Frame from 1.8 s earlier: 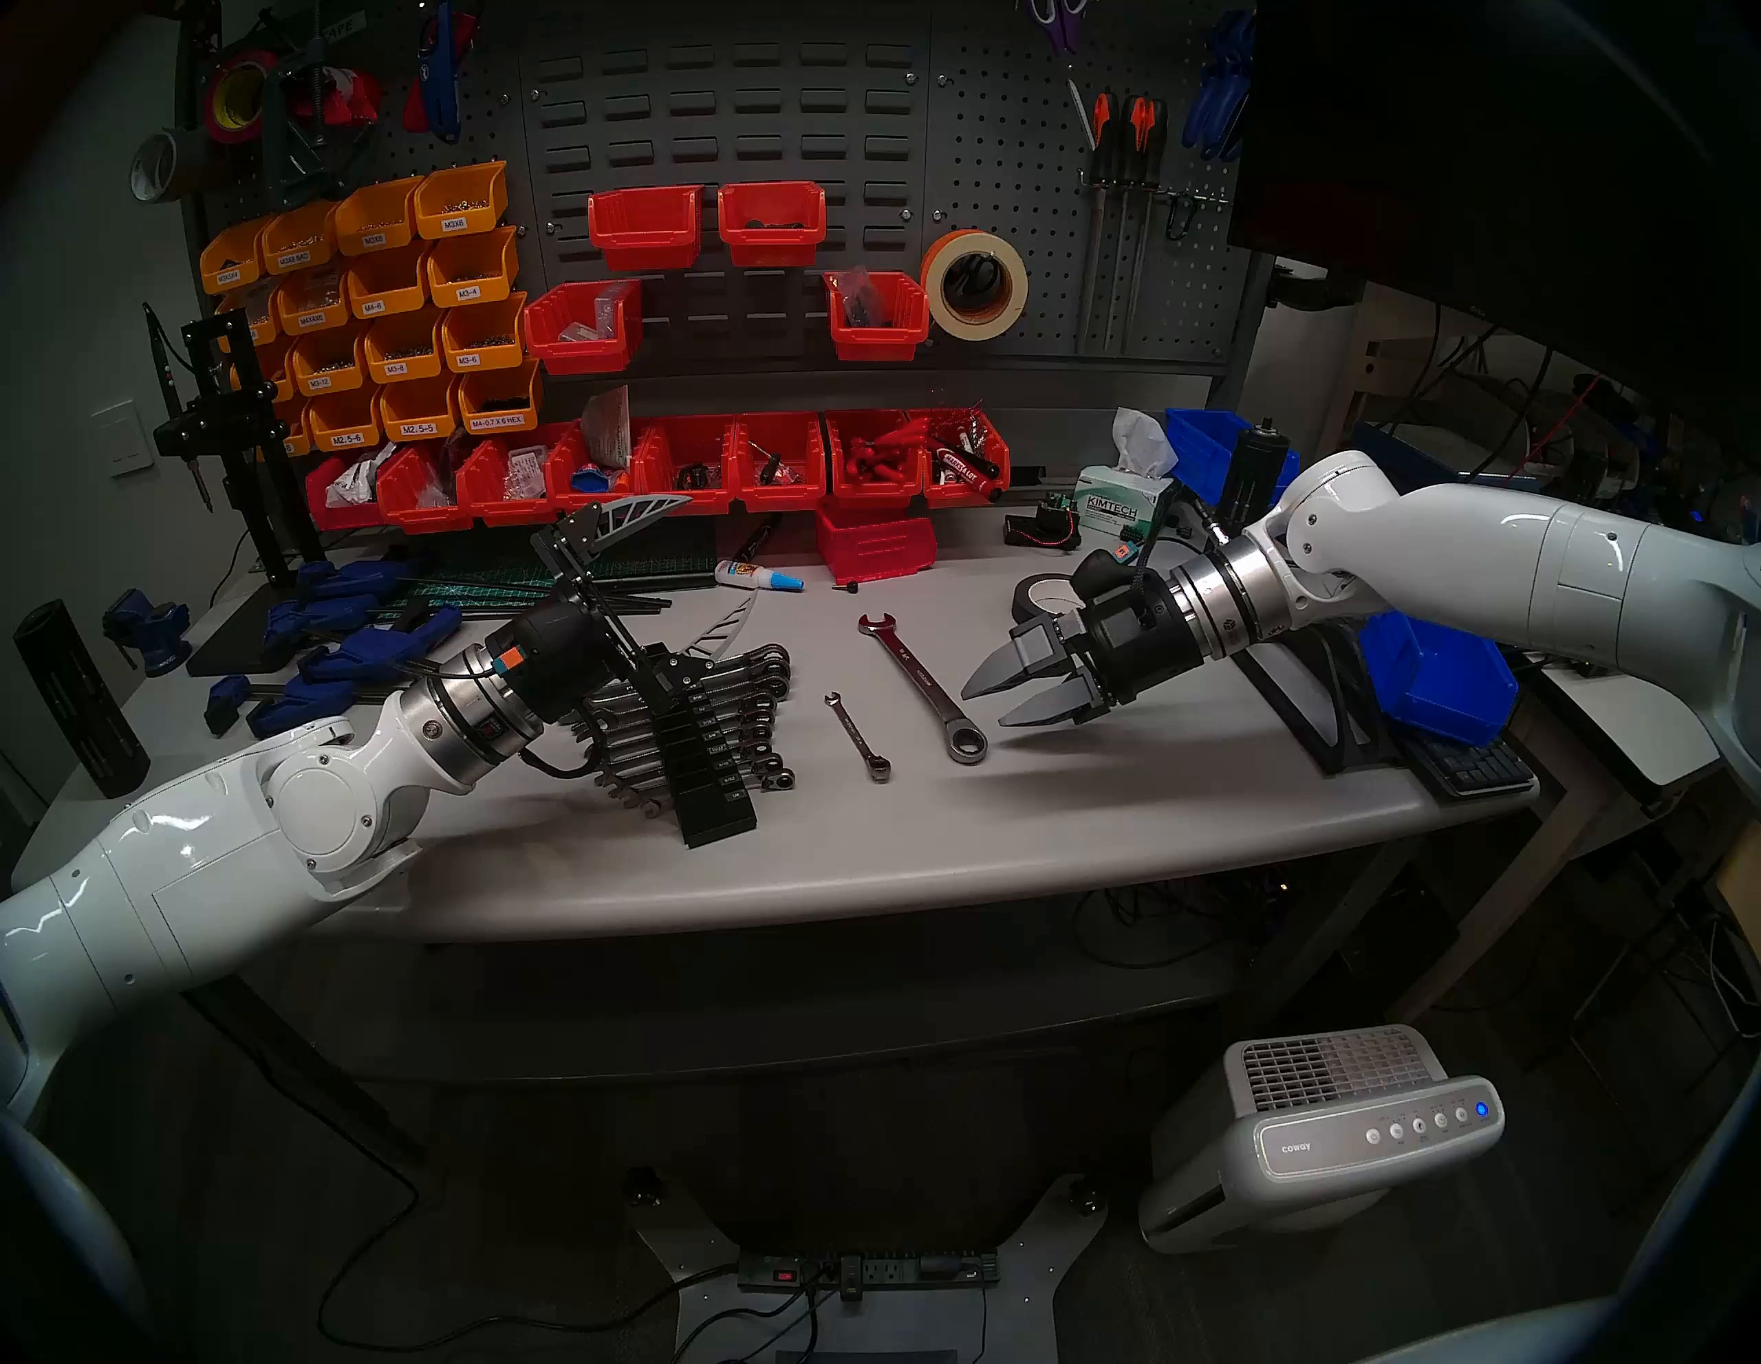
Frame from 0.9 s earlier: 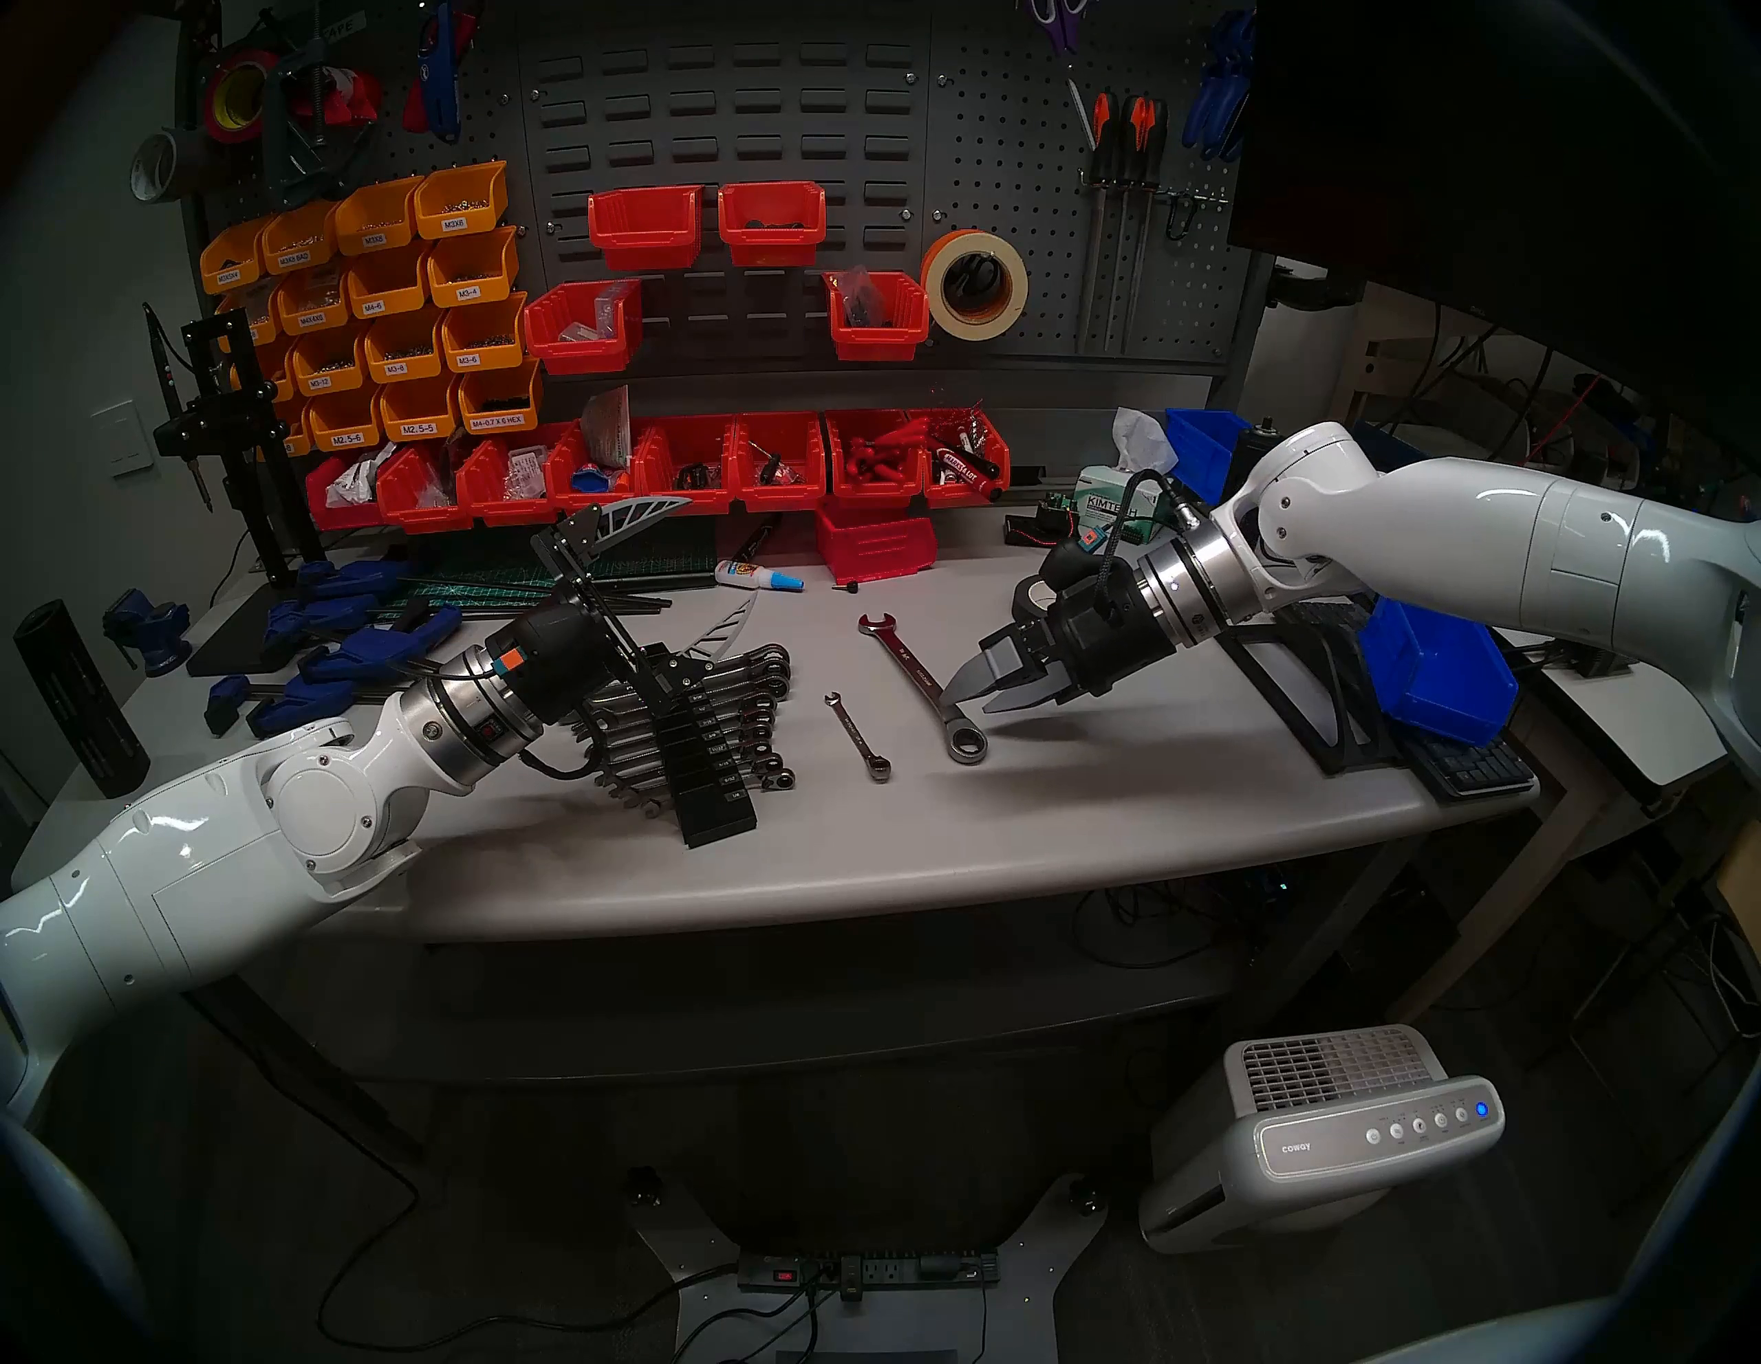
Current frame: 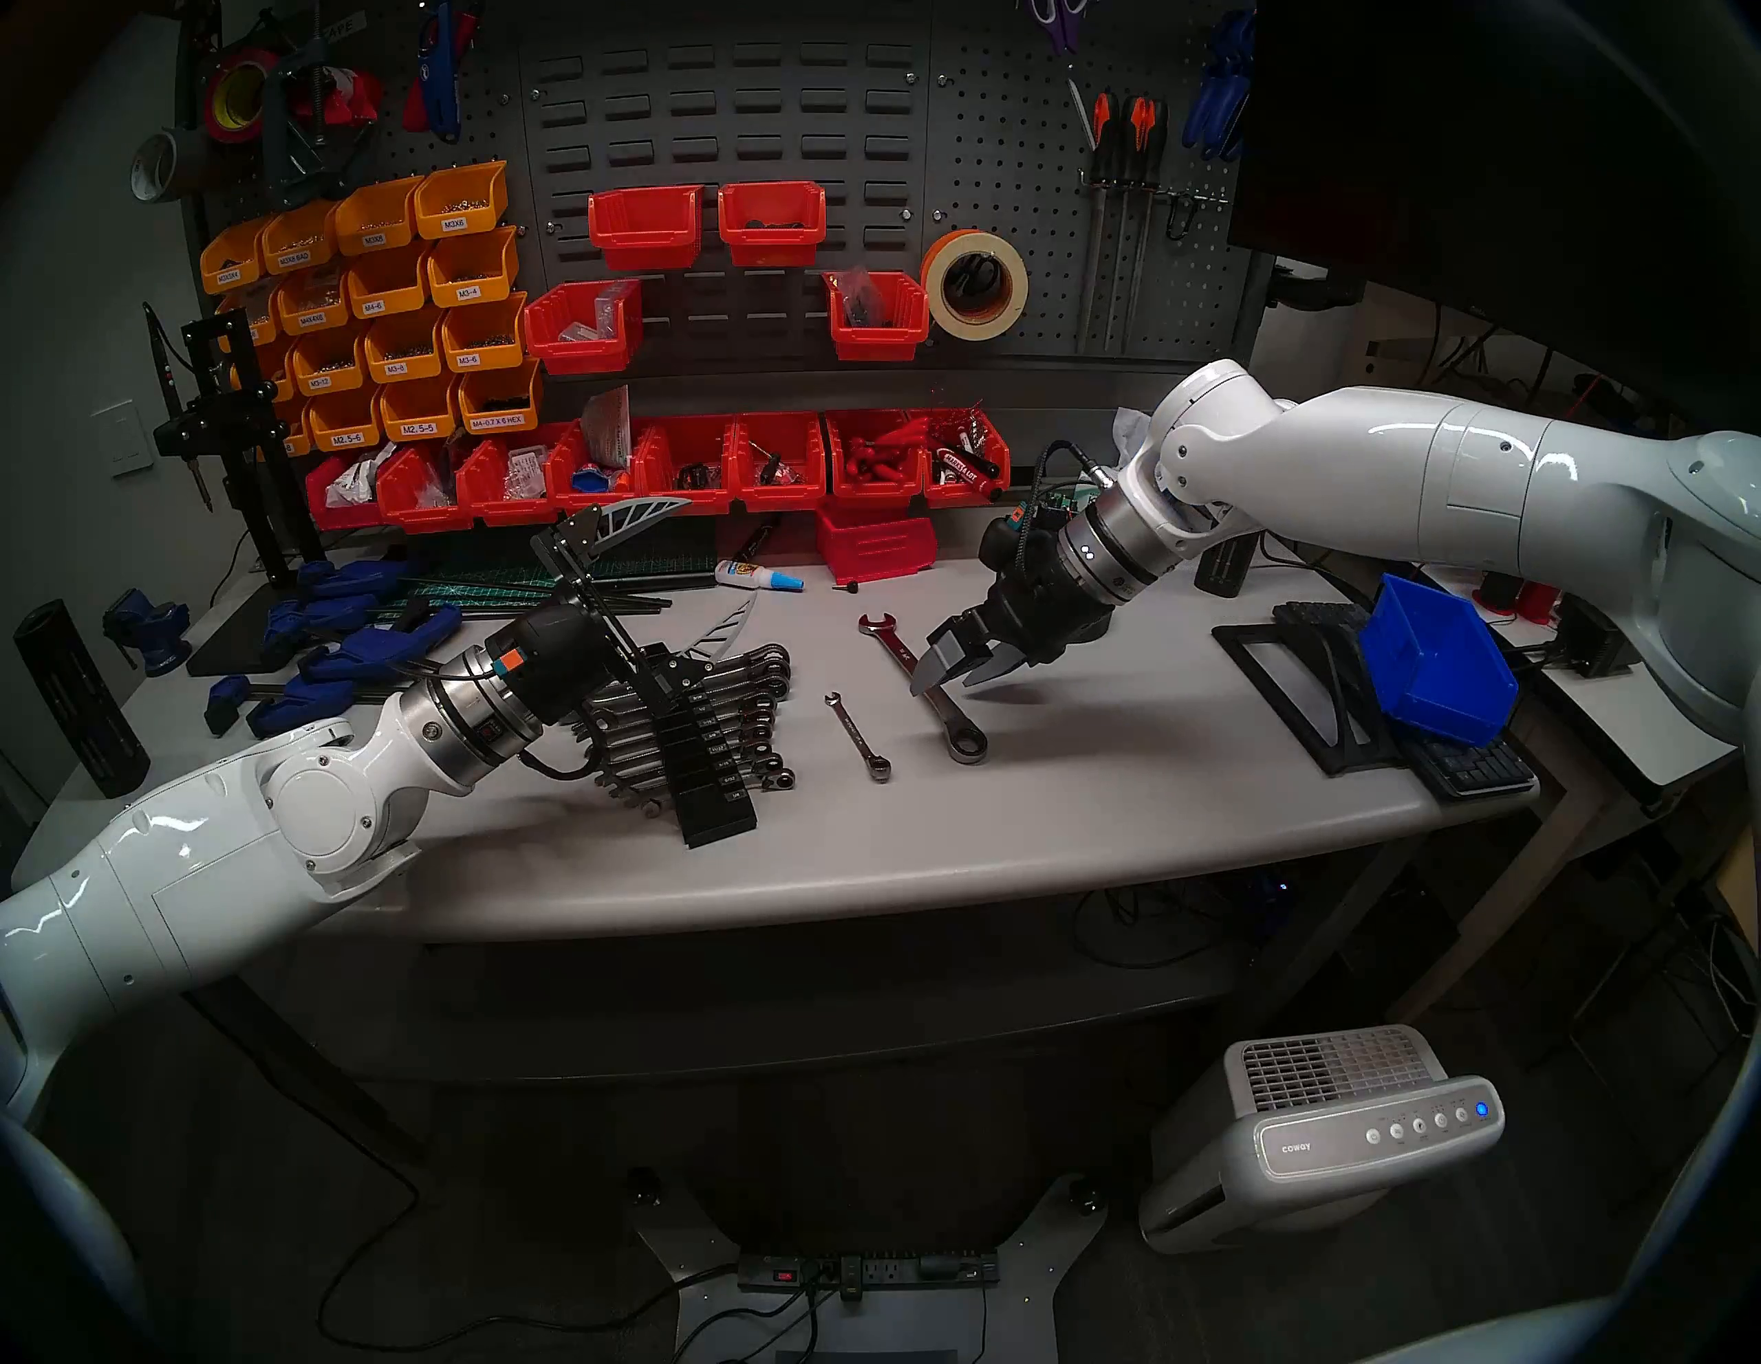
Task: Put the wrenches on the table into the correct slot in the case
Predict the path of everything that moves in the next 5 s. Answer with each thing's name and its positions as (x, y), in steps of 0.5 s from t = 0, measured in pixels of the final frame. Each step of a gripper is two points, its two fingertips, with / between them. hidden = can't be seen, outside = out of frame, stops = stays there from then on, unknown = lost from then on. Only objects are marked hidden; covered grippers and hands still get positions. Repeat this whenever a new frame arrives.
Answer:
large silver wrench: (925, 687) (925, 687) (926, 685) (927, 683) (933, 678) (937, 659) (919, 642) (898, 621) (888, 602) stops
robot's right gripper: (993, 663)/(945, 670) (968, 654)/(919, 680) (971, 652)/(920, 692) (967, 668)/(935, 693) (971, 673)/(965, 678) (973, 658)/(969, 660) (967, 638)/(964, 639) (944, 628)/(942, 626) (930, 600)/(928, 599) stops

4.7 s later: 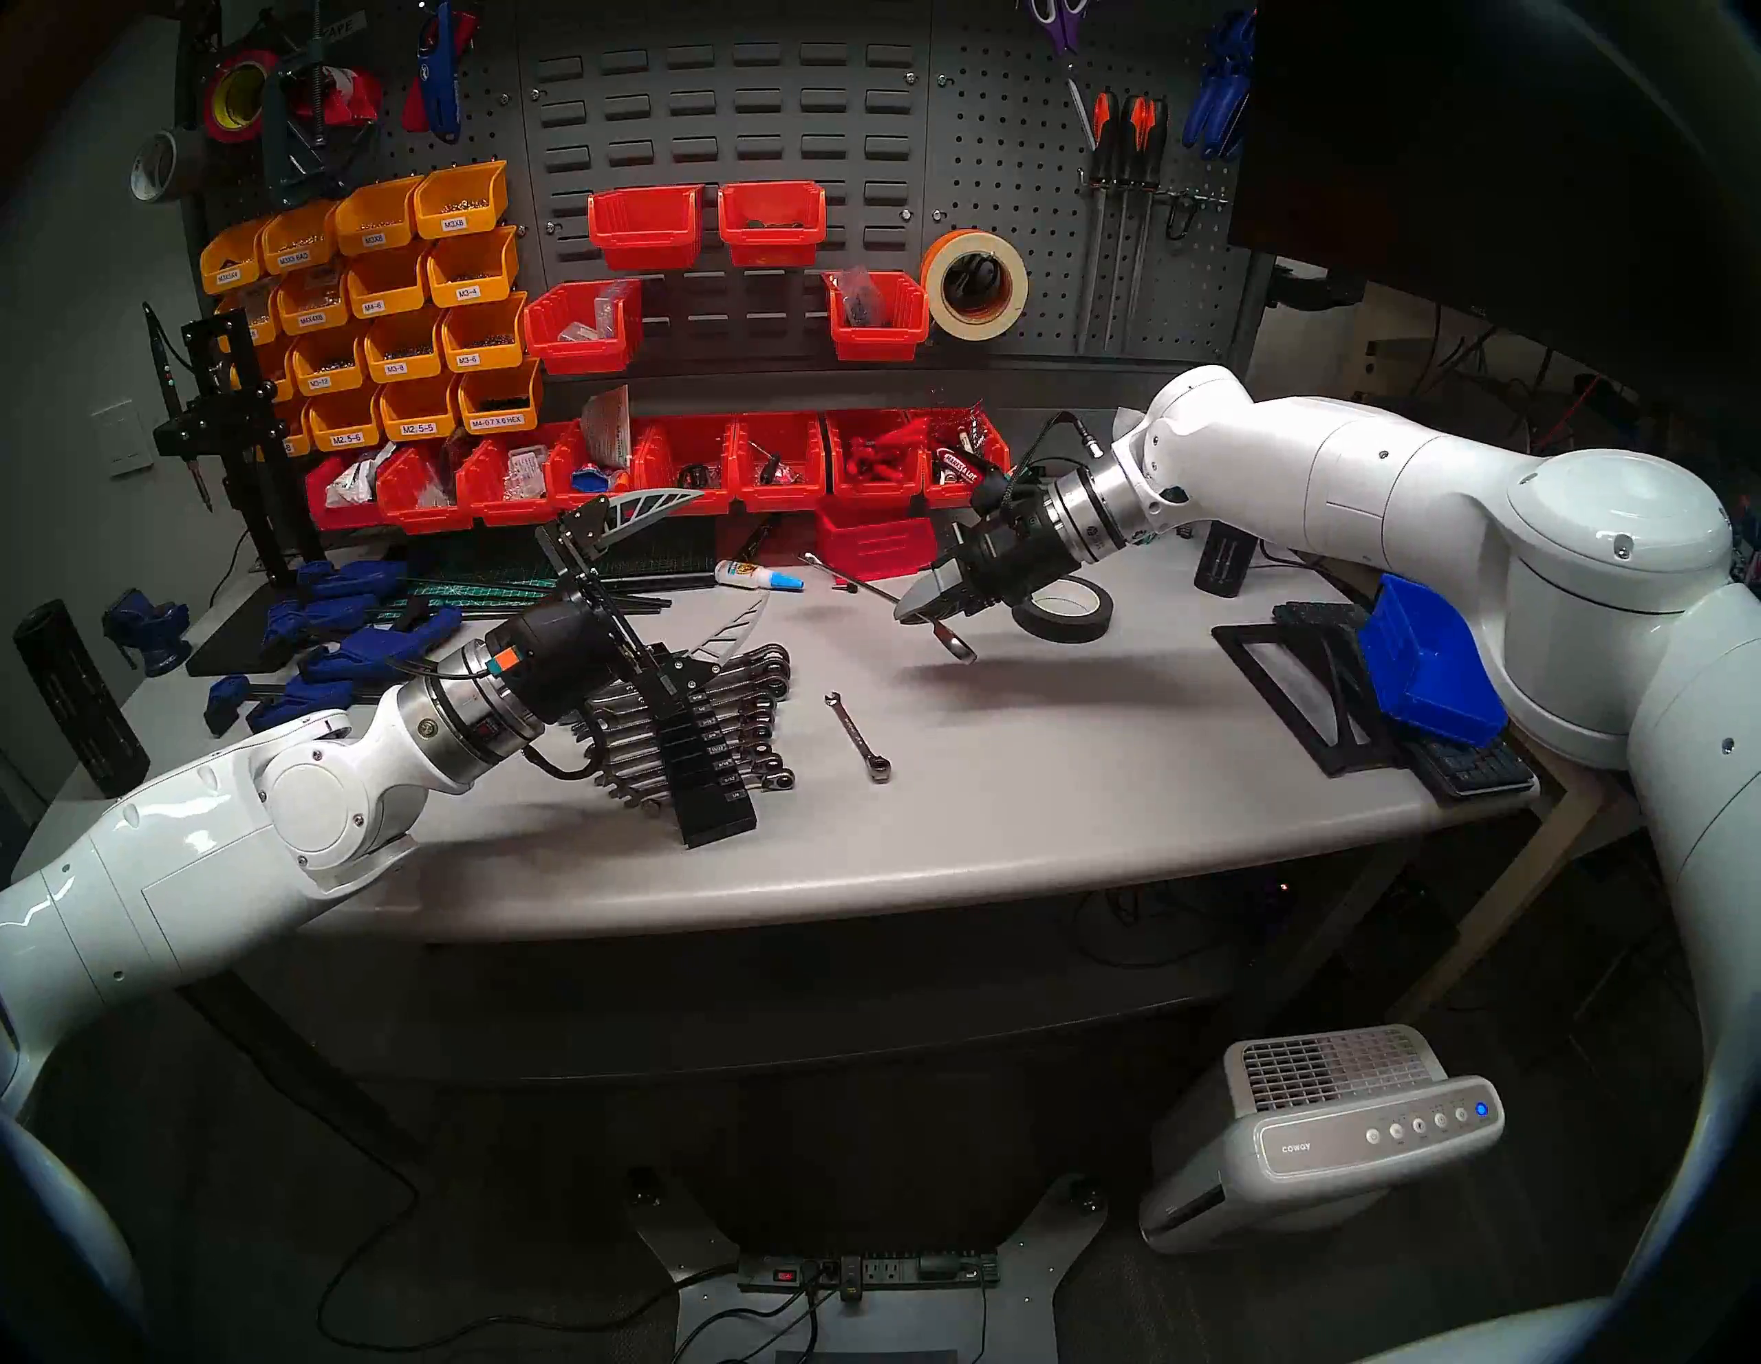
large silver wrench: (891, 599) (896, 602) (901, 604) (905, 605) (910, 604) (915, 601) (917, 599) stops
robot's left gripper: (654, 524)/(719, 621) (643, 511)/(707, 611) (629, 499)/(696, 598) (620, 501)/(685, 598) (625, 549)/(669, 647) (652, 586)/(673, 690) (674, 640)/(674, 697) (695, 708)/(695, 712) (690, 749)/(689, 753) stops
robot's right gripper: (933, 603)/(931, 601) (937, 606)/(934, 605) (942, 606)/(940, 605) (950, 613)/(948, 612) (955, 608)/(952, 607) (959, 606)/(956, 604) (963, 604)/(961, 603) stops

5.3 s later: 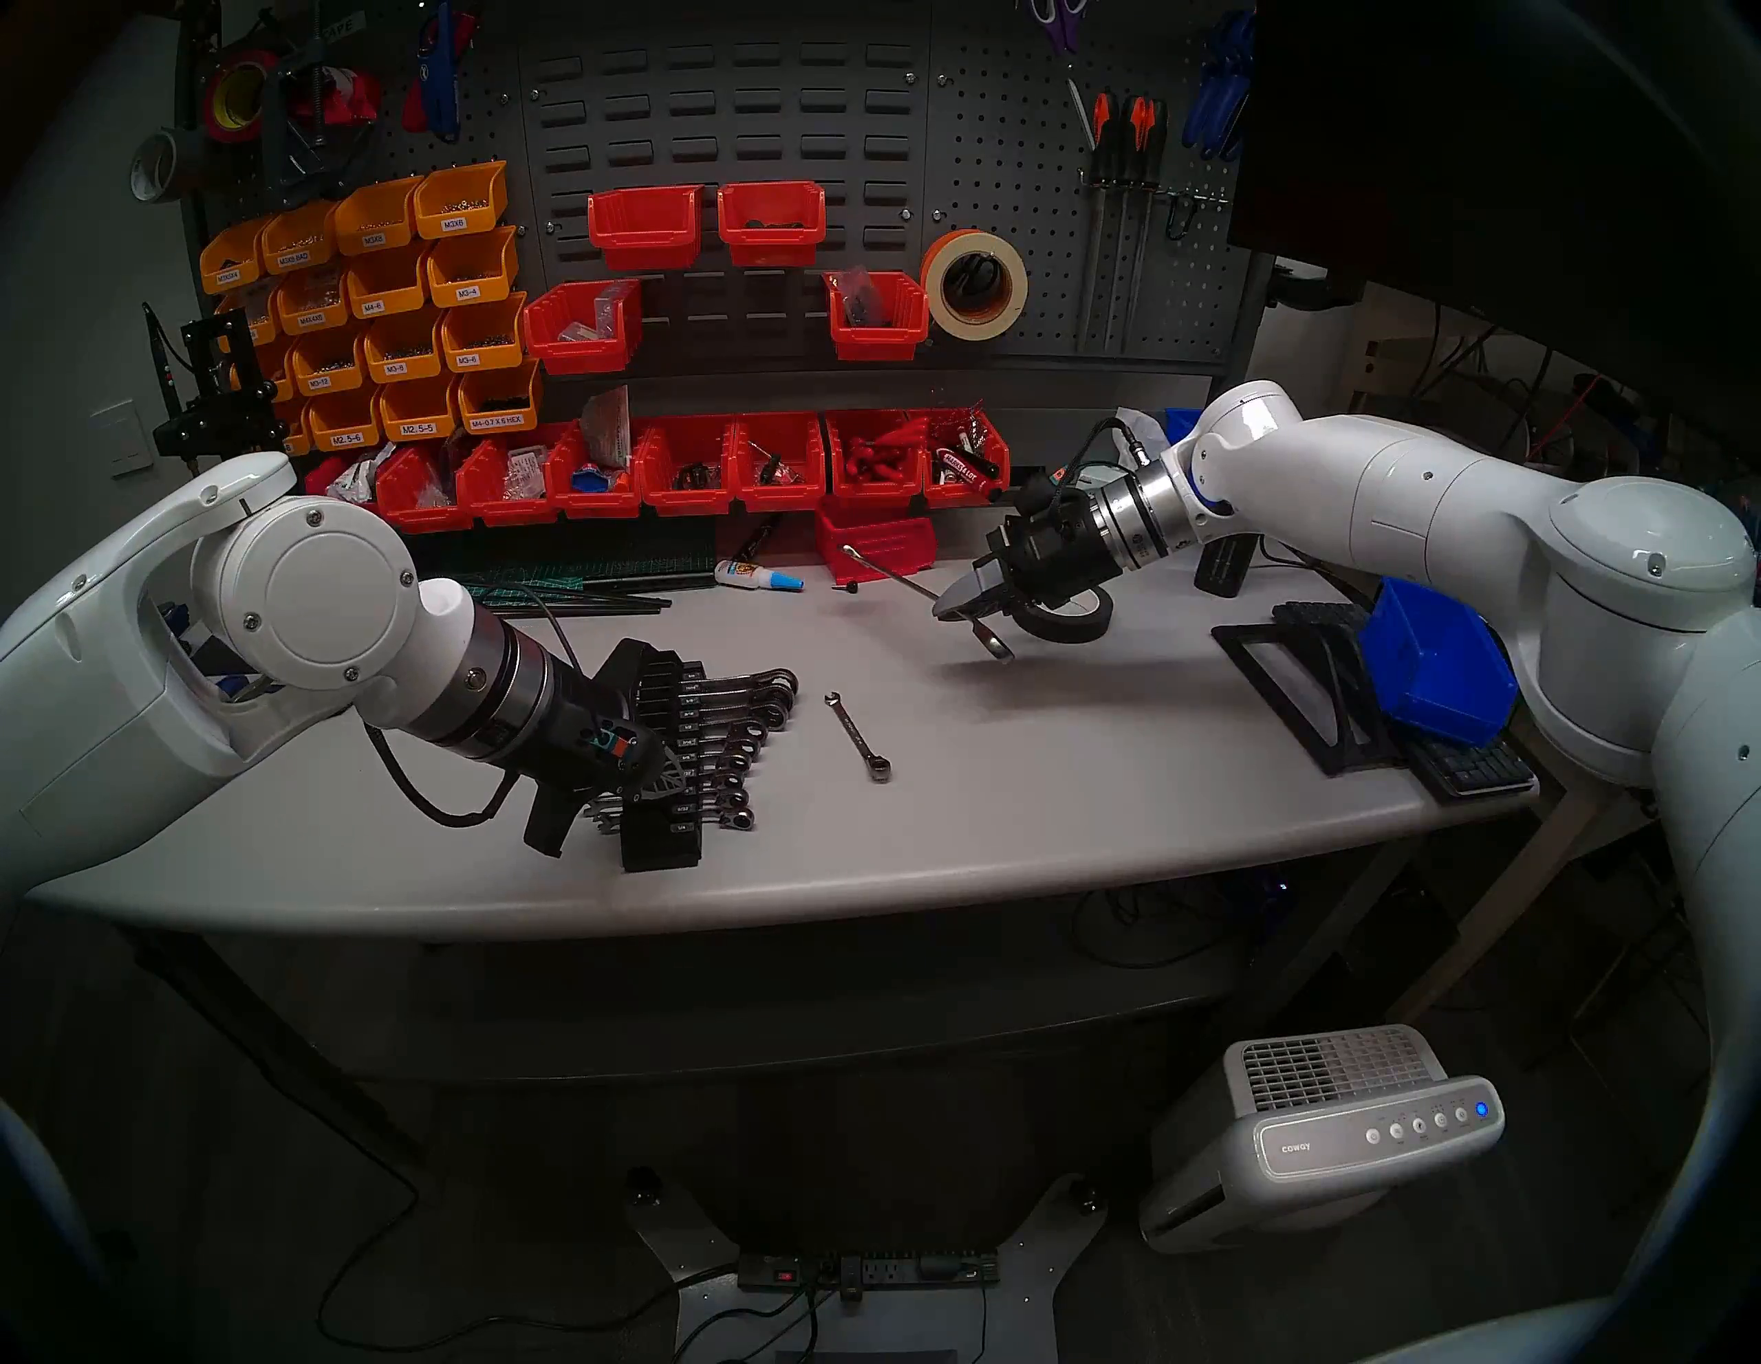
large silver wrench: (930, 597) (901, 605) (865, 616) (821, 623) (776, 614) (743, 615) (720, 634) (707, 653) stops
robot's left gripper: (653, 768)/(652, 772) (616, 777)/(614, 781) (641, 707)/(639, 711) (615, 639)/(614, 643) (592, 630)/(589, 642) (600, 602)/(572, 696) (598, 601)/(568, 706) (612, 583)/(585, 686) (624, 584)/(603, 671) (623, 573)/(604, 665) (636, 600)/(627, 646)
robot's right gripper: (973, 601)/(971, 600) (954, 604)/(952, 603) (914, 622)/(912, 621) (873, 628)/(871, 627) (821, 611)/(818, 610) (785, 611)/(782, 610) (766, 626)/(764, 625) (747, 649)/(744, 648) (748, 656)/(745, 654) stops

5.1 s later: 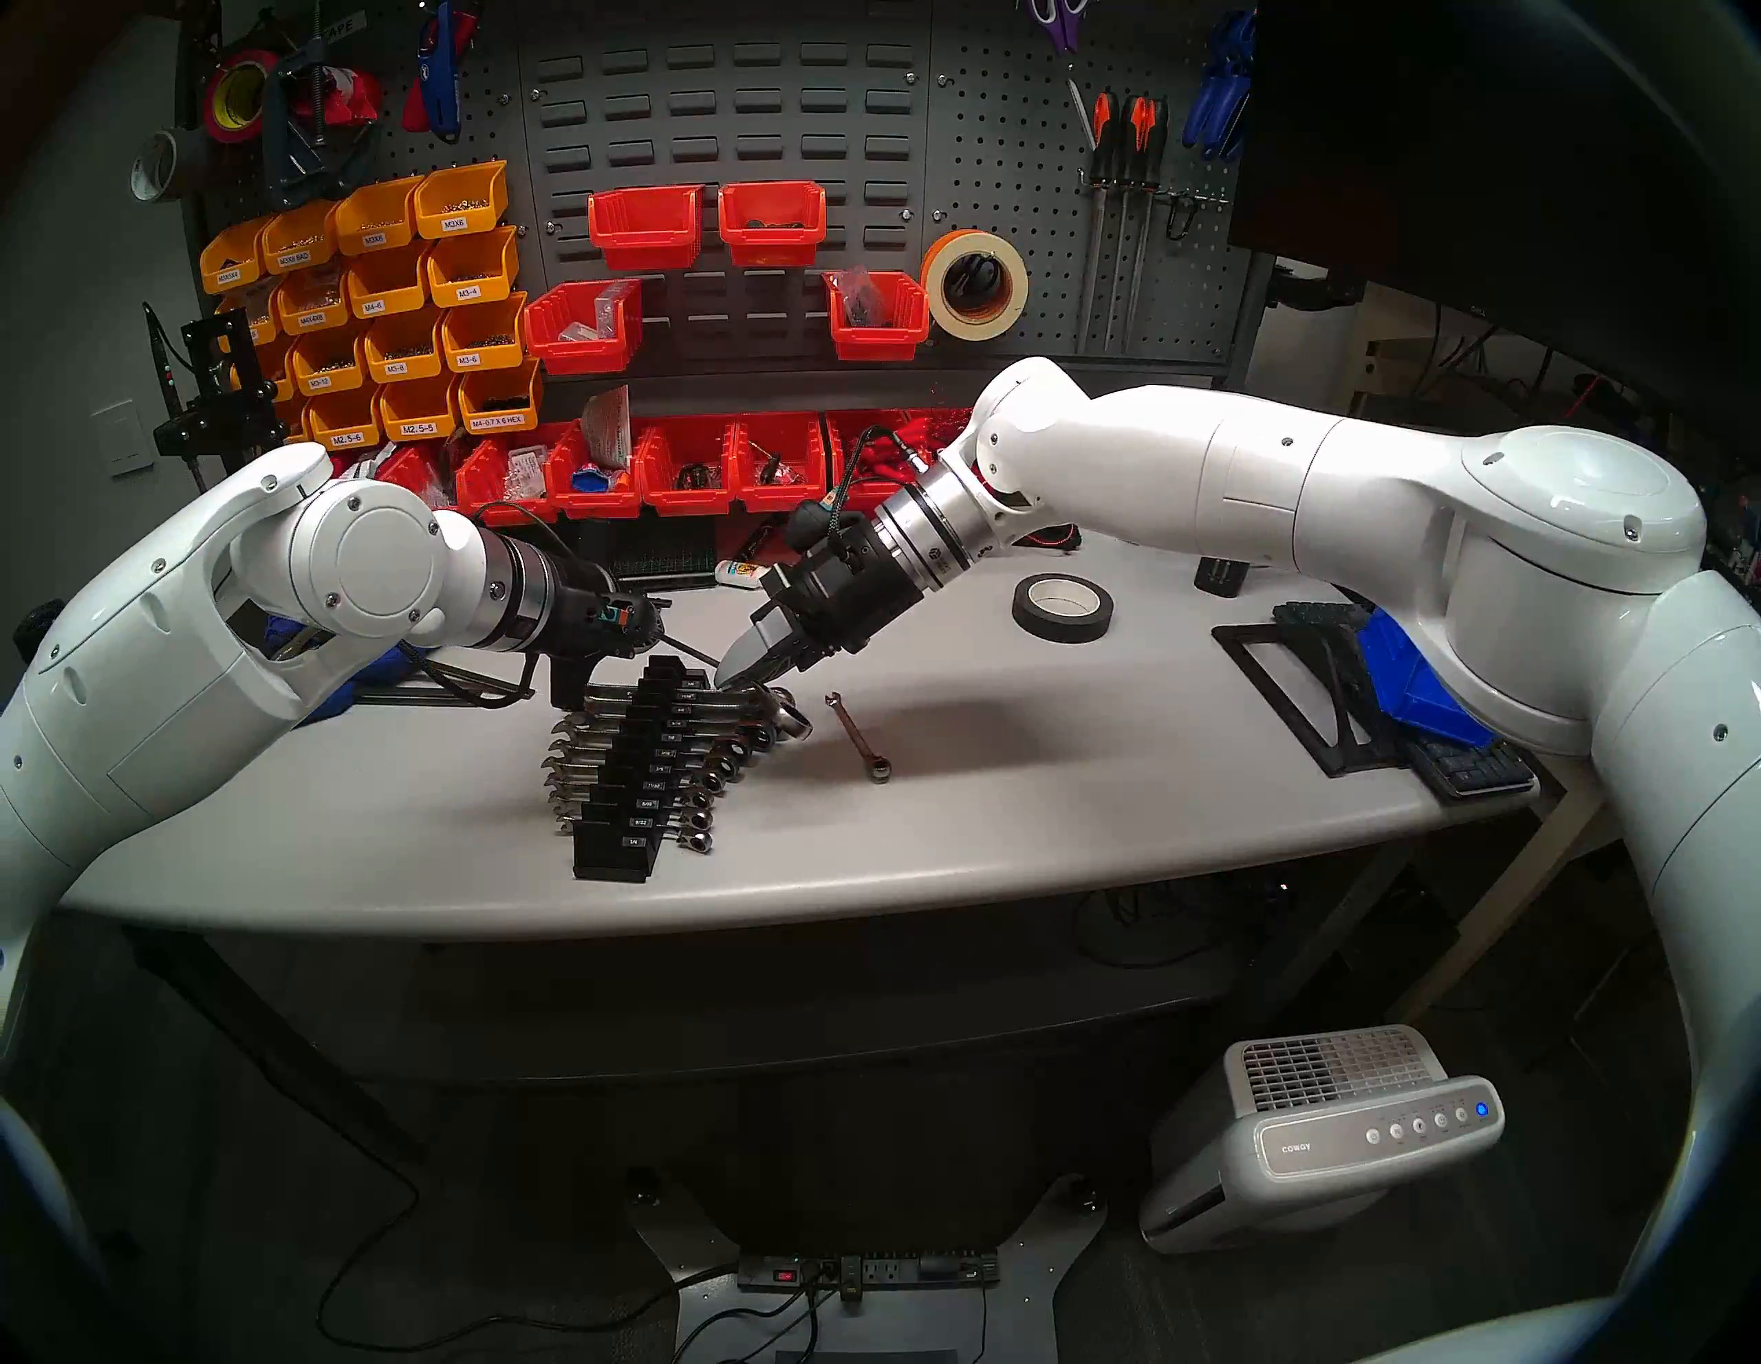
large silver wrench: (713, 663) (726, 660) (738, 654) (738, 656) (738, 657) (719, 657) (703, 664) (695, 668) (689, 670) stops
robot's left gripper: (638, 611)/(633, 637) (654, 622)/(653, 626) (660, 619)/(659, 622) (659, 619)/(659, 622) (640, 623)/(639, 627) (621, 626)/(620, 629) (607, 638)/(607, 641) (600, 648)/(599, 651) stops
robot's right gripper: (758, 662)/(755, 661) (770, 658)/(768, 657) (778, 653)/(776, 652) (780, 645)/(770, 639) (797, 632)/(752, 603) (814, 607)/(771, 575) (824, 608)/(782, 576) (834, 606)/(794, 576) (845, 604)/(809, 576) (857, 604)/(817, 572) (867, 604)/(828, 571)

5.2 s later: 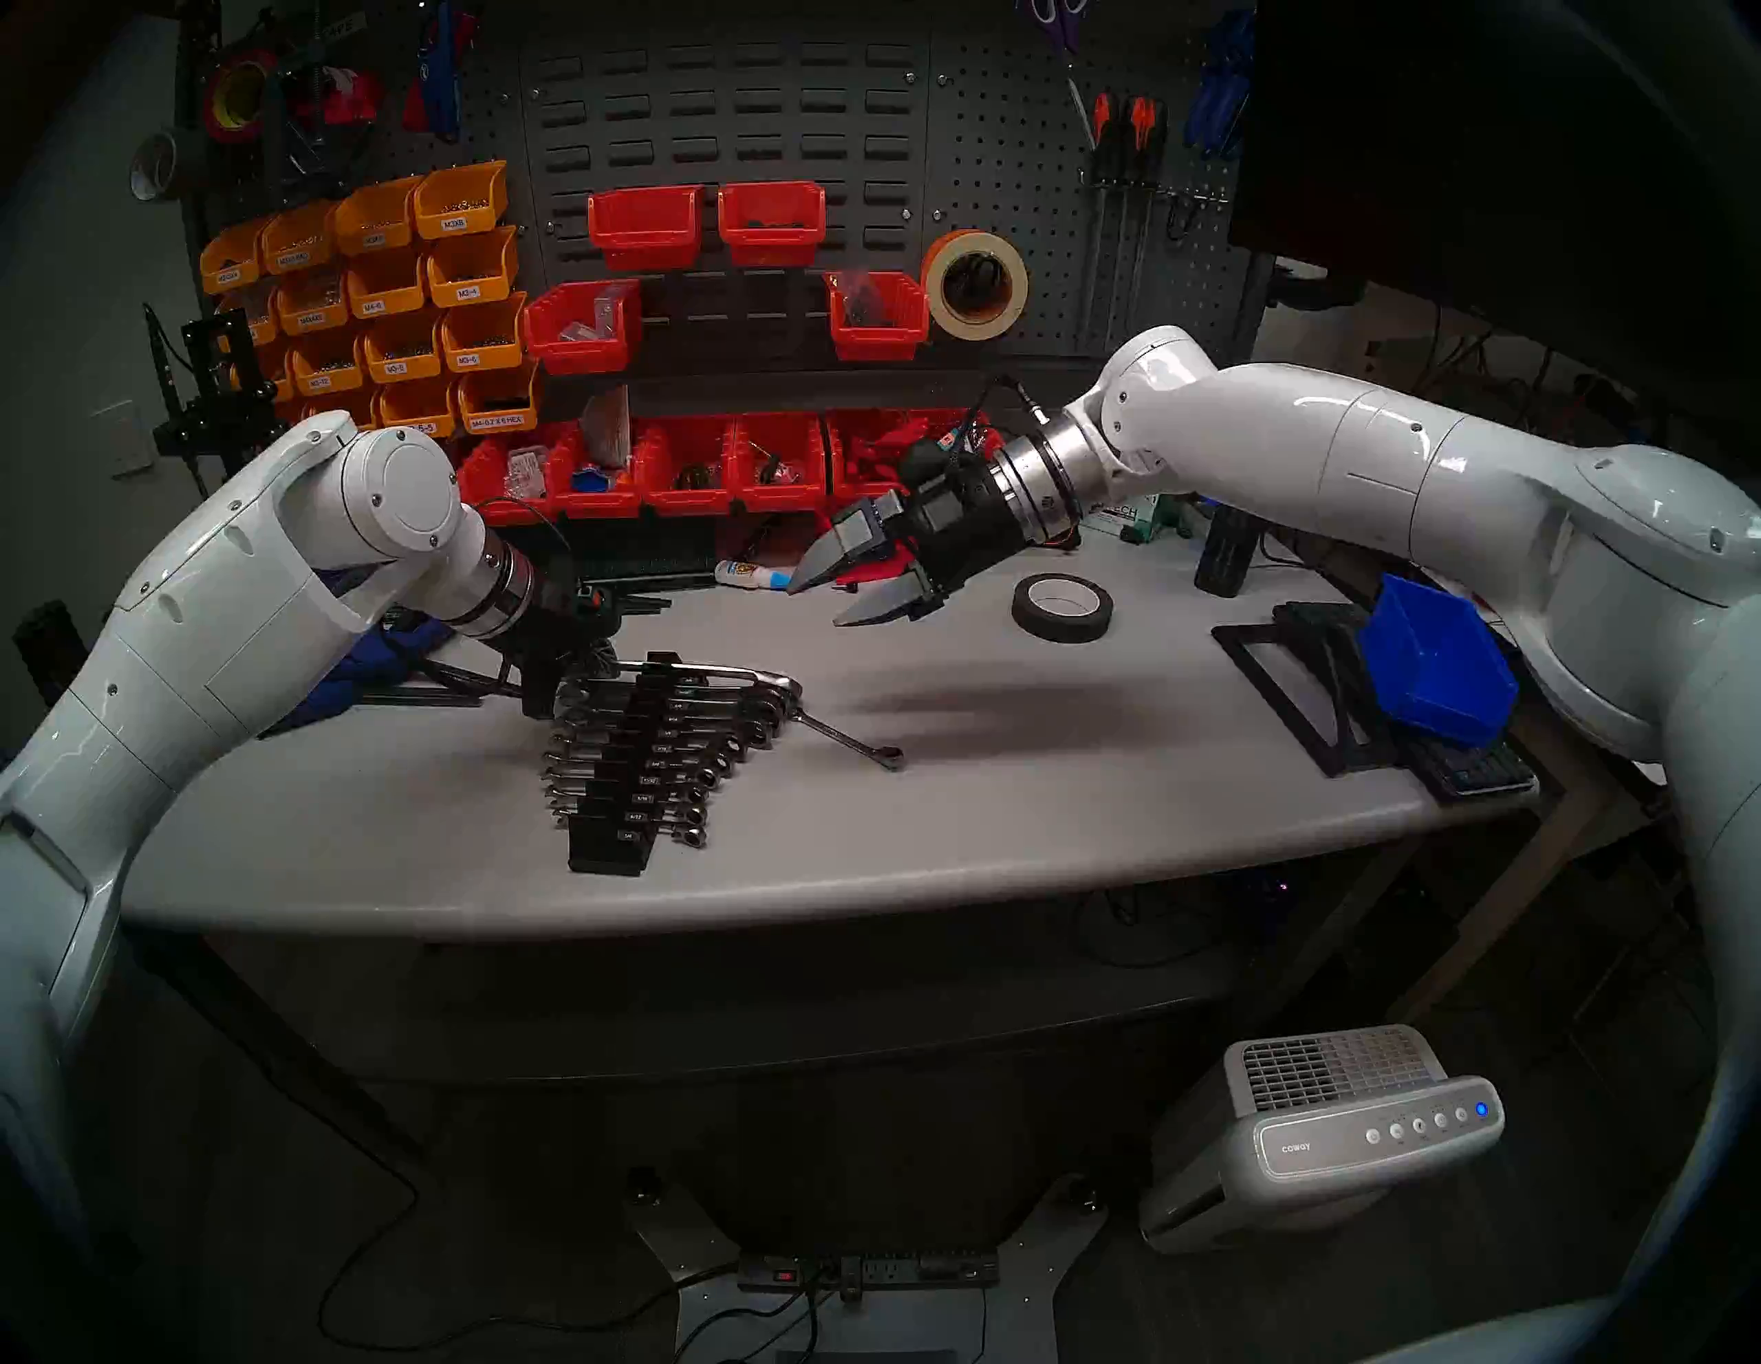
robot's left gripper: (598, 655)/(597, 658) (600, 651)/(600, 653) (613, 601)/(600, 664) (617, 580)/(604, 646) (624, 542)/(610, 608) (639, 481)/(630, 529) (635, 446)/(621, 543) (632, 453)/(622, 554) (629, 454)/(623, 558) (626, 448)/(625, 554) (625, 440)/(626, 548)
robot's right gripper: (872, 603)/(833, 570) (877, 604)/(839, 572) (880, 606)/(841, 573) (883, 606)/(846, 573) (891, 608)/(854, 575) (893, 613)/(856, 582) (896, 617)/(858, 586) (899, 619)/(862, 590) (903, 620)/(865, 593) (905, 621)/(867, 594) (869, 621)/(833, 589)

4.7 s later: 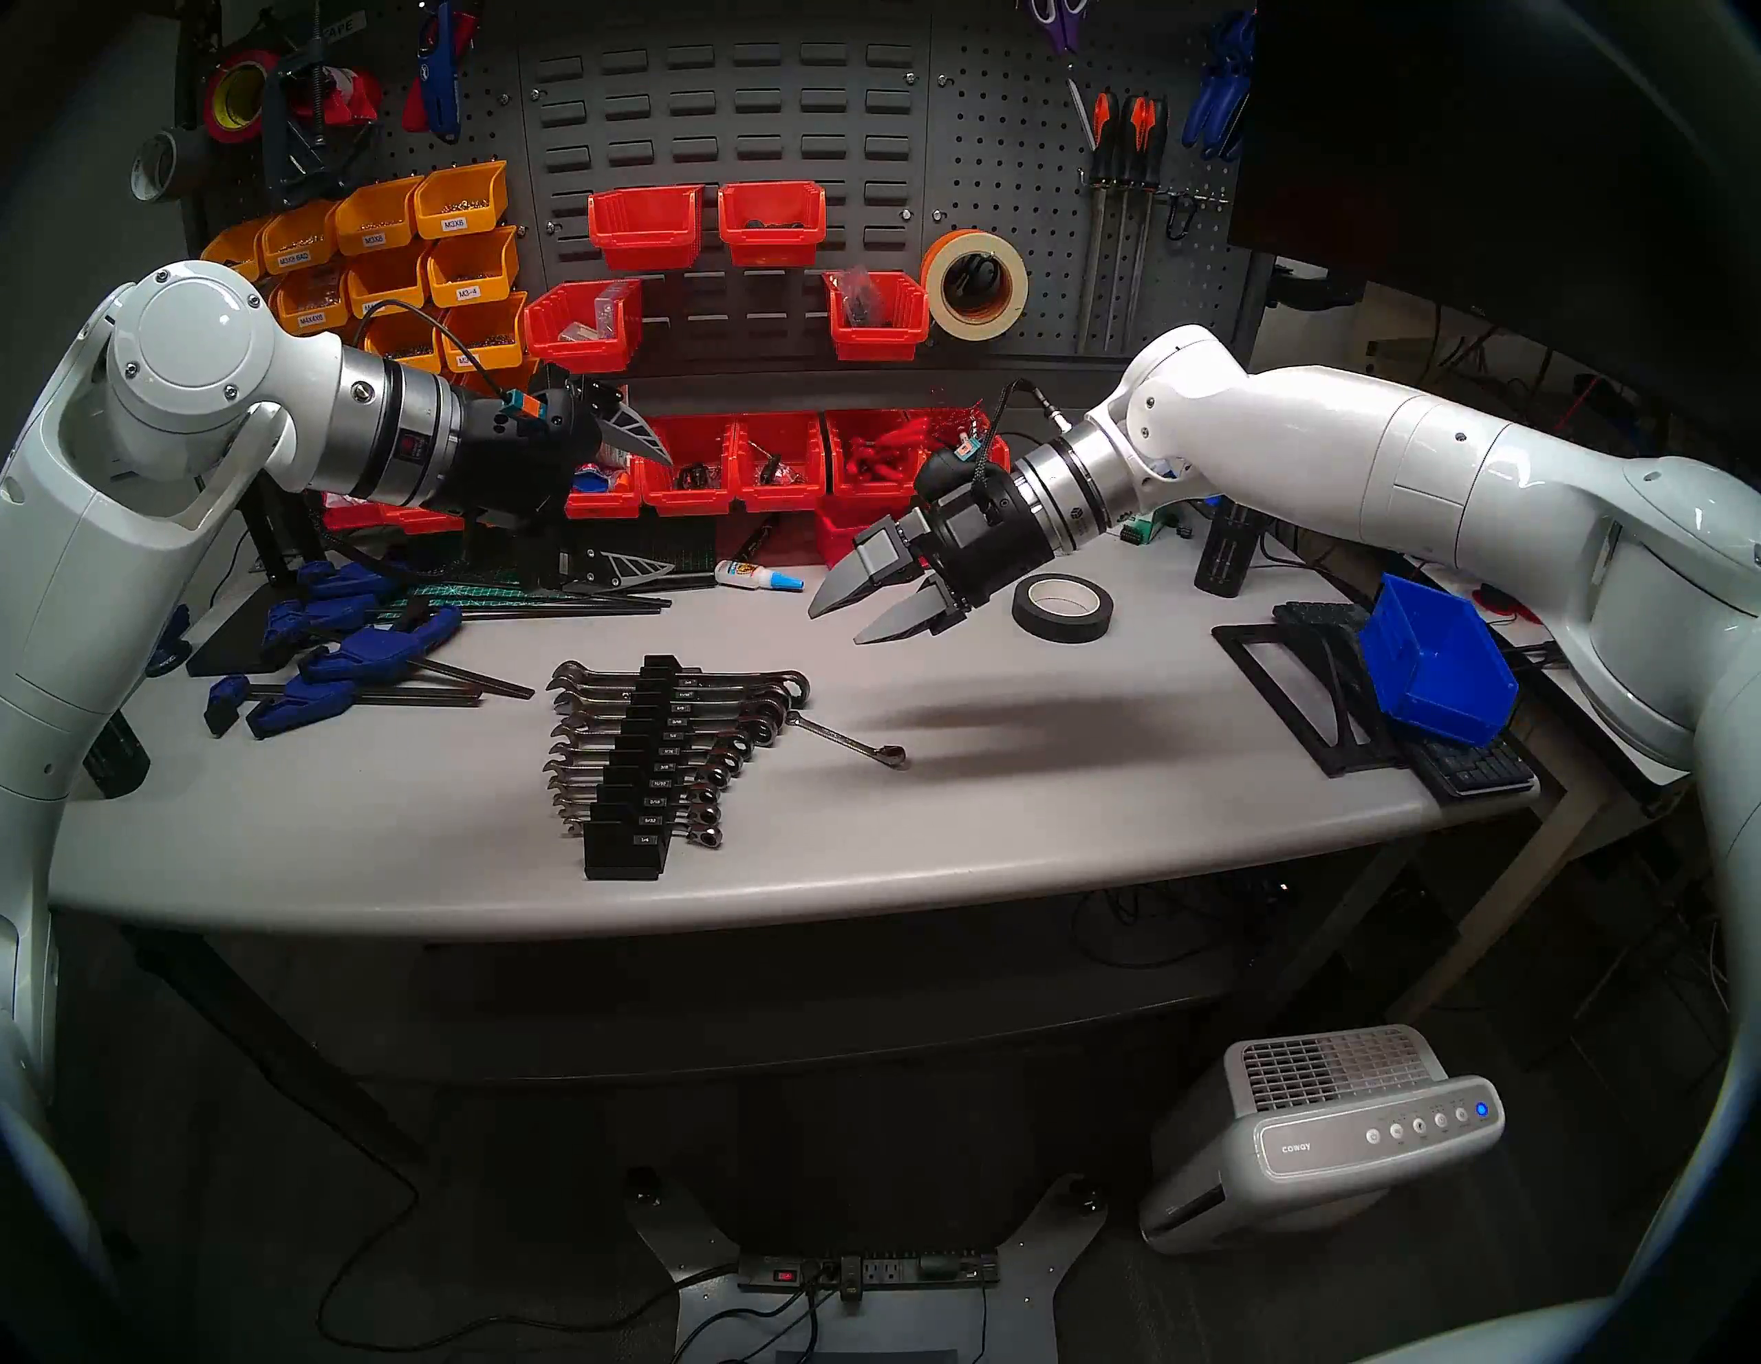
robot's left gripper: (626, 446)/(626, 552) (624, 436)/(627, 545) (622, 431)/(628, 541) (620, 428)/(629, 539) (618, 426)/(629, 537) (615, 424)/(628, 536) (611, 419)/(626, 531) (605, 411)/(625, 525) stops
robot's right gripper: (896, 620)/(858, 592) (870, 633)/(835, 601) (904, 650)/(869, 622) (920, 668)/(884, 640) (955, 693)/(915, 679) (961, 697)/(920, 691) (982, 727)/(946, 757) (982, 724)/(970, 776) (944, 701)/(954, 749) (914, 688)/(925, 745) (892, 688)/(899, 750)

